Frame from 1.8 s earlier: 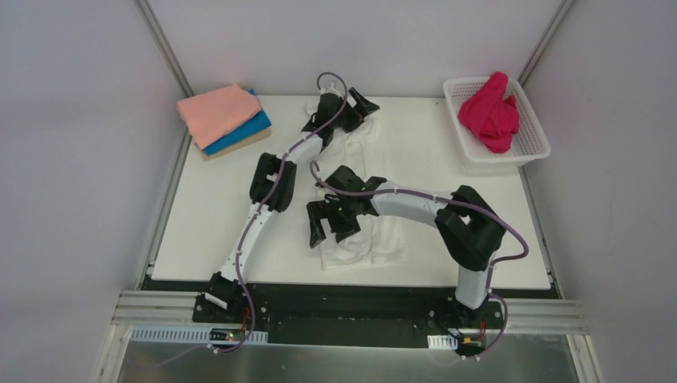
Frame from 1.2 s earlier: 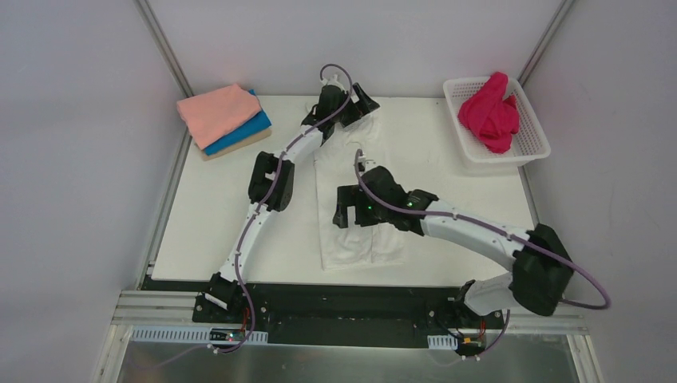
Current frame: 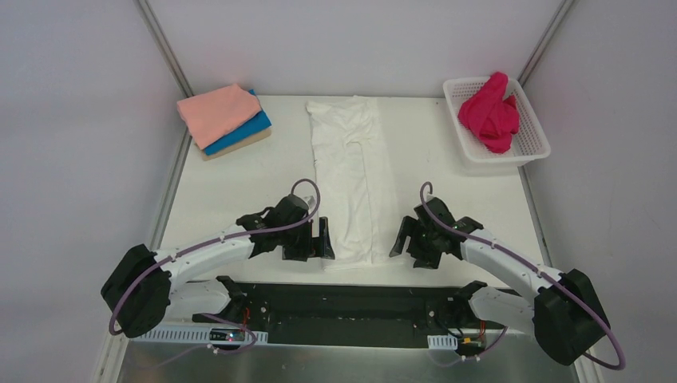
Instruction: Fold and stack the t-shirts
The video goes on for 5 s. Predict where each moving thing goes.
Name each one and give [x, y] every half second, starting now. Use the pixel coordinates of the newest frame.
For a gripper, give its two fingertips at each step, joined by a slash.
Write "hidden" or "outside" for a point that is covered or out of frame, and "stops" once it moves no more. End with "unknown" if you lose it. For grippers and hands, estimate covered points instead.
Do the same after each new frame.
white t-shirt with brushstroke print: [355, 184] [355, 184] [353, 189] [353, 188] [352, 179] [350, 168] [350, 164] stops
robot's left gripper: [308, 257]/[334, 254] [324, 266]/[329, 265] [326, 274]/[327, 274] [327, 272]/[327, 272] [327, 224]/[327, 223] [321, 189]/[322, 189] [315, 173]/[315, 173] [315, 167]/[315, 166] [315, 169]/[316, 169] [318, 169]/[318, 169] [317, 166]/[322, 165]
robot's right gripper: [391, 254]/[414, 264] [396, 256]/[409, 263] [398, 270]/[398, 270] [396, 270]/[396, 270] [391, 221]/[391, 221] [381, 177]/[381, 177] [382, 163]/[382, 163] [383, 158]/[383, 158] [381, 159]/[381, 159] [383, 160]/[384, 160] [384, 156]/[388, 159]

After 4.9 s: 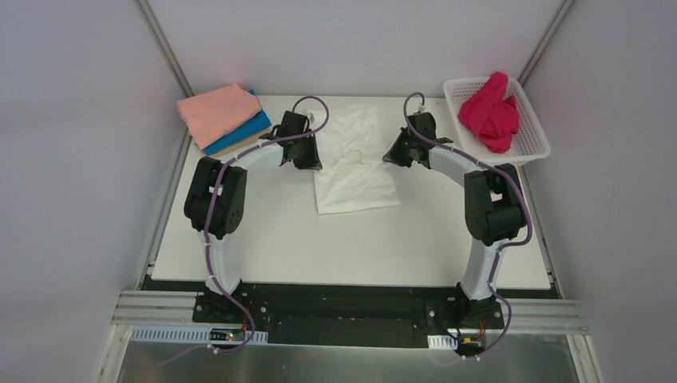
white t-shirt with brushstroke print: [352, 160] [352, 160] [352, 160] [352, 160] [352, 160] [352, 160] [352, 160] [352, 160] [351, 160] [348, 173] [348, 199]
robot's left gripper: [320, 166]/[321, 166] [302, 161]/[327, 157] [284, 202]/[310, 195] [276, 210]/[303, 202] [284, 215]/[309, 206] [313, 213]/[324, 209] [322, 210]/[323, 210] [321, 210]/[322, 210] [321, 210]/[322, 210] [313, 221]/[314, 221] [306, 228]/[306, 228]
robot's right gripper: [385, 158]/[386, 158] [377, 146]/[397, 162] [343, 166]/[364, 177] [337, 143]/[357, 154] [360, 144]/[383, 155] [395, 185]/[418, 200] [392, 186]/[414, 202] [391, 196]/[404, 205] [394, 201]/[396, 203] [396, 212]/[396, 212] [400, 231]/[400, 231]

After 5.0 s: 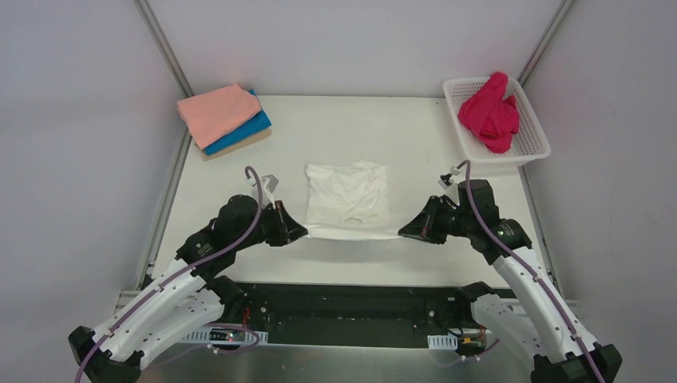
white t-shirt with brushstroke print: [348, 201] [349, 203] [350, 201] [351, 197] [352, 192] [351, 190] [349, 186] [351, 181] [351, 181] [349, 177] [348, 176]
robot's left gripper: [305, 229]/[306, 229] [305, 224]/[306, 224] [306, 200]/[306, 200] [303, 186]/[304, 185] [306, 173]/[307, 173] [309, 165]/[310, 165] [308, 162]/[309, 162] [291, 152]/[316, 140] [321, 156]/[344, 147] [313, 156]/[333, 145] [311, 153]/[331, 143]
robot's right gripper: [400, 232]/[400, 232] [406, 219]/[406, 219] [405, 193]/[405, 193] [401, 179]/[401, 179] [402, 168]/[402, 168] [397, 161]/[397, 161] [392, 157]/[392, 157] [383, 130]/[402, 145] [372, 140]/[386, 157] [367, 138]/[380, 156] [368, 133]/[382, 151]

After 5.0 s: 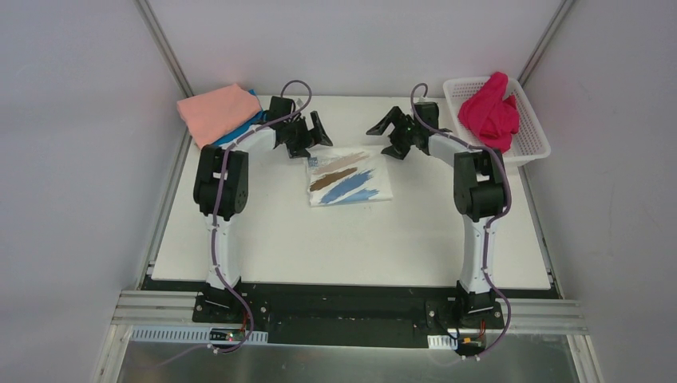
white t-shirt with brushstroke print: [348, 176] [348, 176] [348, 176] [353, 174] [339, 154] [300, 121] [263, 97] [245, 83] [230, 82] [224, 93] [221, 99]
robot's left gripper: [310, 153]/[331, 143] [294, 161]/[318, 150] [300, 177]/[318, 167] [324, 170]/[328, 168] [315, 147]/[316, 147] [290, 87]/[291, 87] [258, 72]/[259, 72] [238, 56]/[239, 56] [209, 59]/[210, 58] [195, 88]/[196, 88] [186, 94]/[187, 94]
robot's right gripper: [368, 133]/[383, 151] [392, 144]/[410, 161] [423, 165]/[442, 186] [437, 168]/[458, 189] [443, 171]/[465, 193] [443, 174]/[466, 194] [440, 178]/[464, 198] [439, 182]/[462, 201] stops

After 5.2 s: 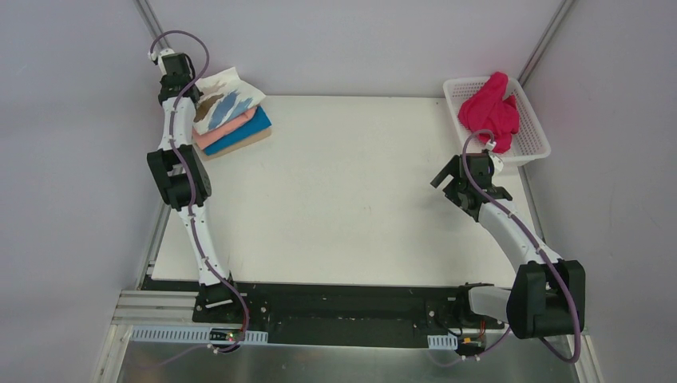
robot's left gripper: [187, 97]/[188, 97] [186, 103]/[187, 102] [173, 111]/[197, 95] [209, 65]/[234, 50] [241, 92]/[262, 80] [251, 110]/[271, 99] [255, 108]/[275, 97] [224, 88]/[247, 75] [201, 115]/[222, 100] [202, 129]/[223, 113] [196, 99]/[220, 82]

